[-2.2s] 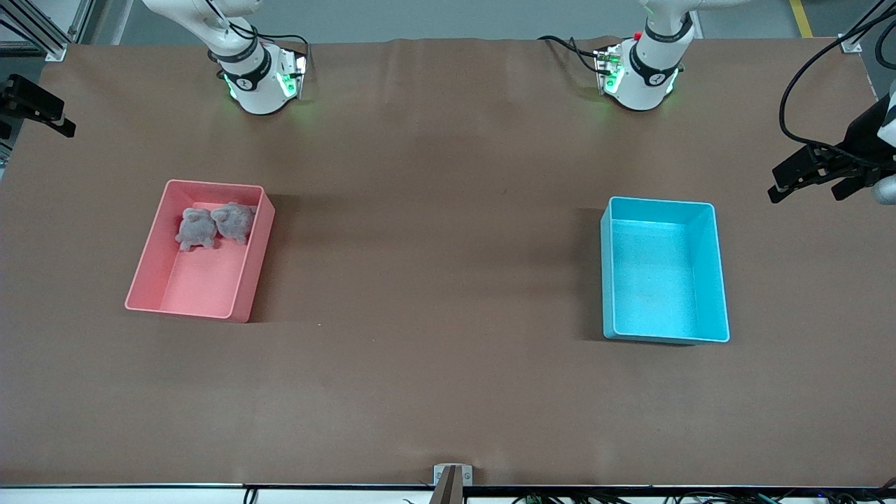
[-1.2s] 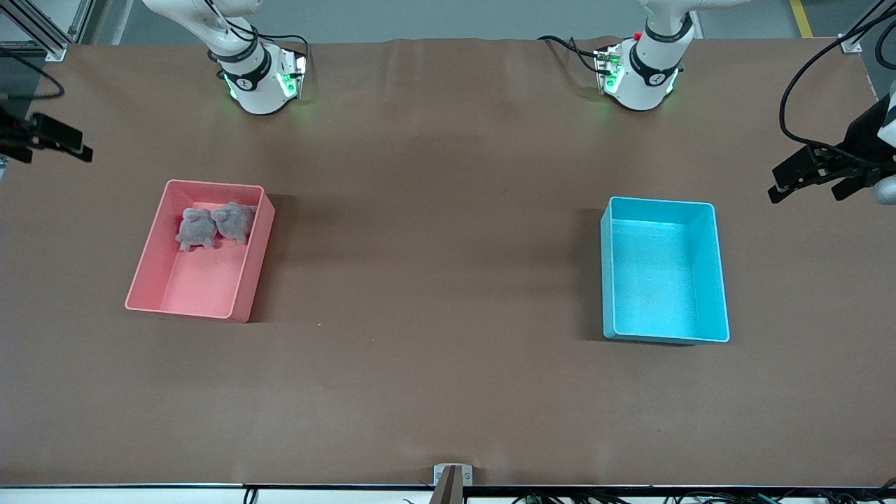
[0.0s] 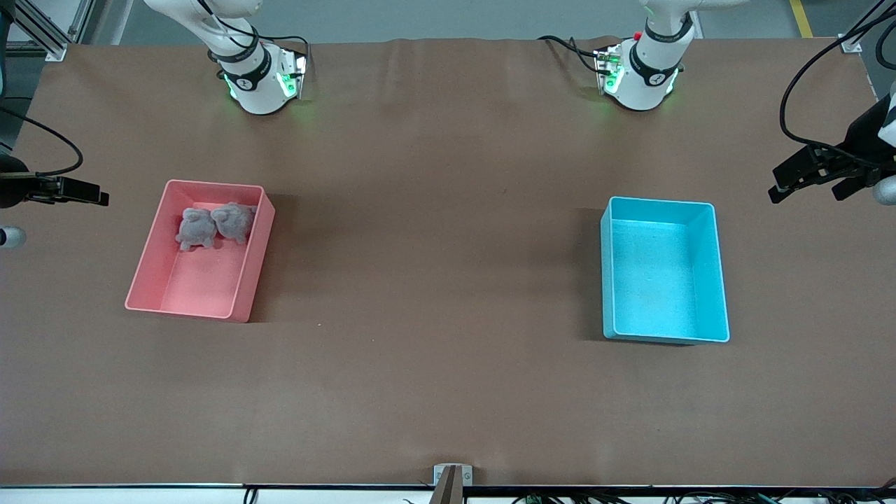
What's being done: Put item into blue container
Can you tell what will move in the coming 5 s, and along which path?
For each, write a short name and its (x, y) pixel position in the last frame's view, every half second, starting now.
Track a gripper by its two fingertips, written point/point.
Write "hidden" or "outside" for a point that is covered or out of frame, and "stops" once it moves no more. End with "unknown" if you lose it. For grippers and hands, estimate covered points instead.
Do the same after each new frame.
robot's right gripper: (58, 199)/(107, 200) (62, 196)/(110, 197) (92, 210)/(137, 211) (98, 211)/(142, 212) (140, 225)/(179, 226) (188, 225)/(223, 231) (204, 221)/(238, 230) (204, 221)/(238, 230) (204, 221)/(238, 230) (219, 215)/(250, 225) (220, 215)/(251, 225)

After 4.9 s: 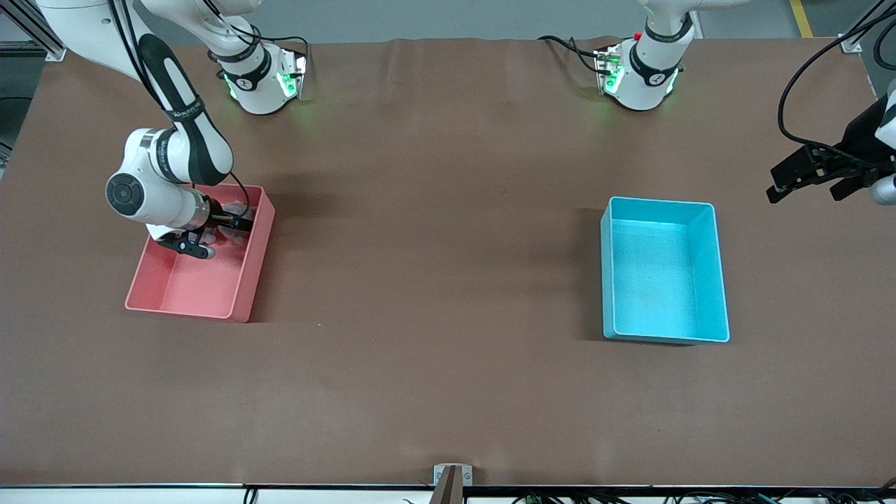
gray plush toy: (234, 221) (234, 221) (234, 221) (234, 221) (234, 221) (234, 221) (234, 221) (234, 221) (233, 222) (210, 224) (227, 227)
robot's right gripper: (220, 215)/(251, 225) (220, 215)/(251, 225) (221, 215)/(251, 225) (226, 217)/(249, 224) (230, 218)/(248, 224) (231, 218)/(248, 224) (231, 218)/(248, 224) (231, 218)/(248, 224) (235, 219)/(244, 222) (208, 226)/(215, 229) (207, 225)/(215, 229)

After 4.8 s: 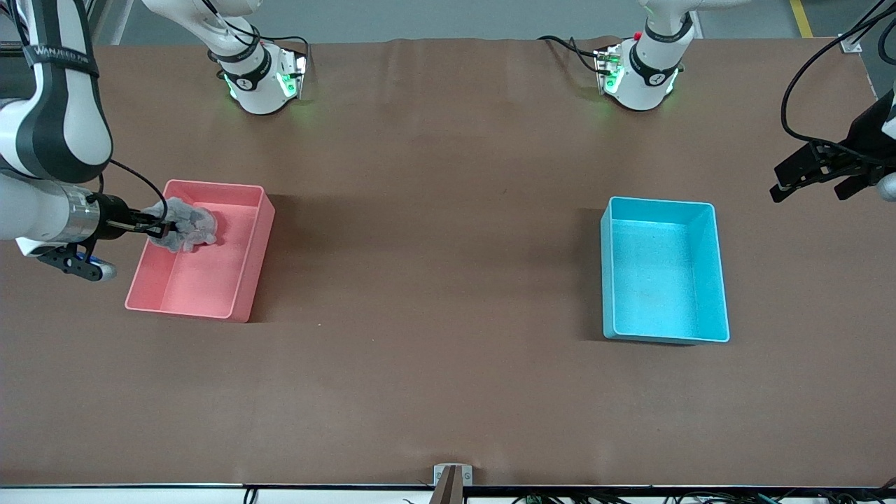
gray plush toy: (176, 224) (283, 231) (400, 238) (437, 243) stops
robot's left gripper: (776, 197)/(836, 195) (776, 197)/(836, 195) (775, 197)/(835, 195) (772, 199)/(831, 197) (758, 208)/(815, 205) (704, 216)/(758, 217) (615, 208)/(666, 216) (528, 232)/(574, 232) (460, 236)/(502, 233) (423, 246)/(461, 243) (421, 245)/(459, 242)
robot's right gripper: (168, 222)/(177, 225) (274, 228)/(282, 233) (403, 228)/(409, 234) (438, 231)/(443, 237) (425, 231)/(446, 254) (357, 235)/(387, 262) (236, 240)/(274, 258) (151, 244)/(192, 244) (156, 241)/(195, 237) (154, 228)/(190, 233) (172, 219)/(205, 229)

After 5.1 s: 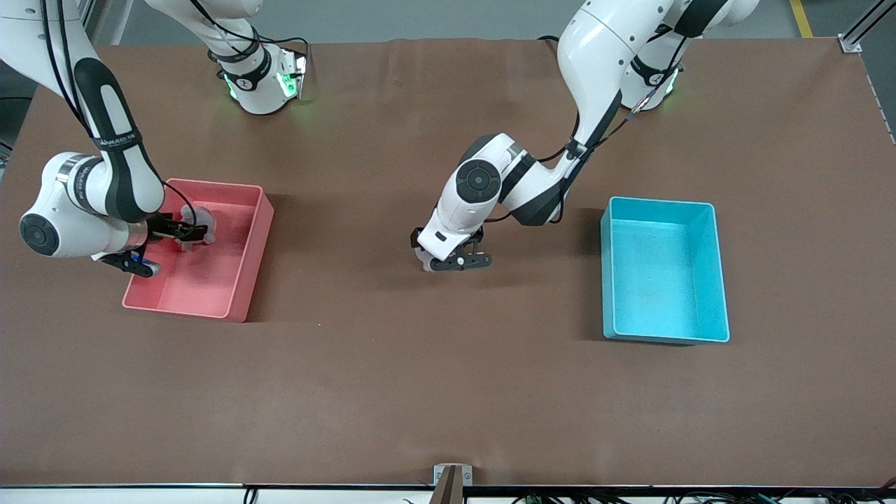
gray plush toy: (438, 246) (438, 246) (438, 246) (438, 246) (438, 246) (455, 240) (512, 237) (583, 240) (625, 245) (667, 258) (670, 263)
gray plush toy: (195, 228) (194, 228) (193, 227) (194, 226) (194, 226) (193, 224) (184, 227) (194, 229) (221, 233) (251, 238) (241, 262)
robot's left gripper: (422, 247)/(459, 244) (417, 253)/(452, 248) (415, 253)/(449, 244) (419, 250)/(451, 241) (425, 247)/(443, 242) (443, 239)/(456, 235) (510, 234)/(524, 231) (588, 237)/(603, 237) (621, 237)/(633, 238) (664, 255)/(674, 257) (666, 259)/(675, 262)
robot's right gripper: (173, 217)/(205, 228) (181, 212)/(211, 224) (186, 212)/(216, 224) (188, 212)/(218, 224) (193, 213)/(216, 223) (202, 216)/(211, 220) (193, 219)/(200, 222) (203, 220)/(210, 224) (231, 227)/(237, 233) (260, 232)/(268, 239) (244, 249)/(255, 255)

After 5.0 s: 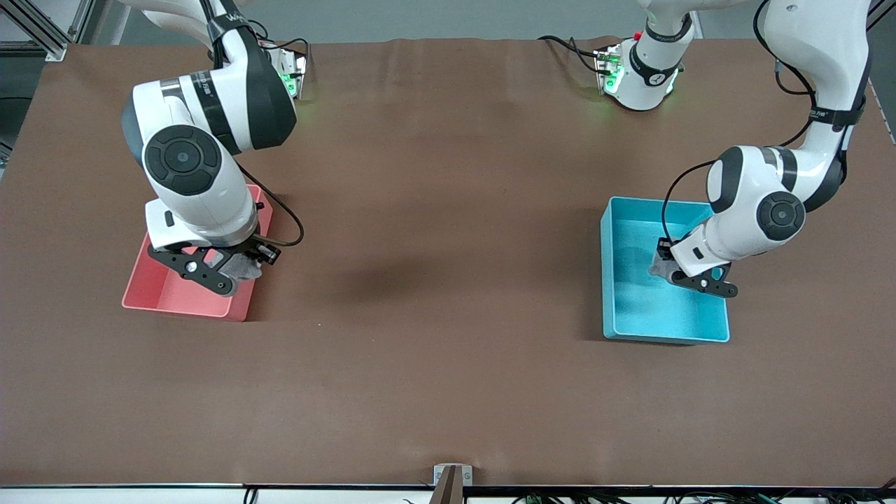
gray plush toy: (671, 263) (668, 266) (665, 272) (661, 279) stops
gray plush toy: (241, 262) (237, 266) (287, 288) (337, 310) (361, 318) (379, 324) (393, 329) stops
robot's left gripper: (666, 259)/(676, 262) (662, 260)/(673, 263) (657, 259)/(693, 268) (616, 253)/(658, 257) (554, 250)/(595, 247) (498, 263)/(537, 254) (452, 297)/(488, 285) (410, 319)/(439, 306) (386, 321)/(413, 310) stops
robot's right gripper: (245, 249)/(256, 254) (239, 254)/(250, 259) (318, 229)/(328, 235) (322, 213)/(346, 245) (316, 216)/(344, 246) (275, 255)/(313, 272) (241, 279)/(286, 290) (197, 282)/(246, 288) (140, 278)/(190, 283) (115, 274)/(165, 278) (117, 272)/(167, 276)

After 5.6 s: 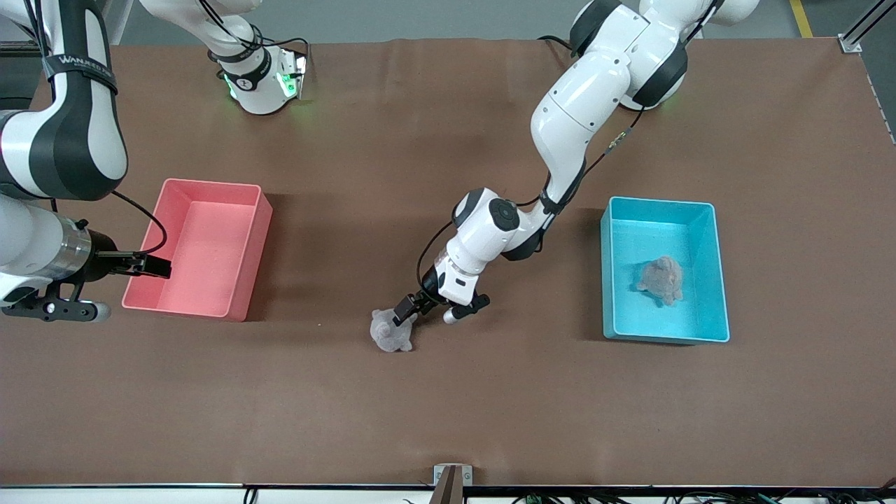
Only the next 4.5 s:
gray plush toy: (392, 329) (392, 329) (392, 329) (394, 331) (413, 333) (452, 329) (529, 303) (610, 284) (654, 268) (654, 262)
robot's left gripper: (395, 324)/(419, 313) (397, 325)/(415, 316) (400, 323)/(410, 319) (406, 323)/(406, 323) (423, 333)/(423, 333) (462, 320)/(462, 320) (541, 289)/(541, 290) (628, 271)/(629, 271) (688, 272)/(688, 272) (669, 287)/(670, 288)
robot's right gripper: (118, 269)/(168, 272) (120, 268)/(169, 272) (120, 268)/(170, 271) (120, 268)/(170, 271) (117, 268)/(166, 272) (103, 270)/(154, 275) (84, 268)/(135, 274) (80, 264)/(132, 269) (84, 241)/(137, 246) (91, 240)/(142, 244)

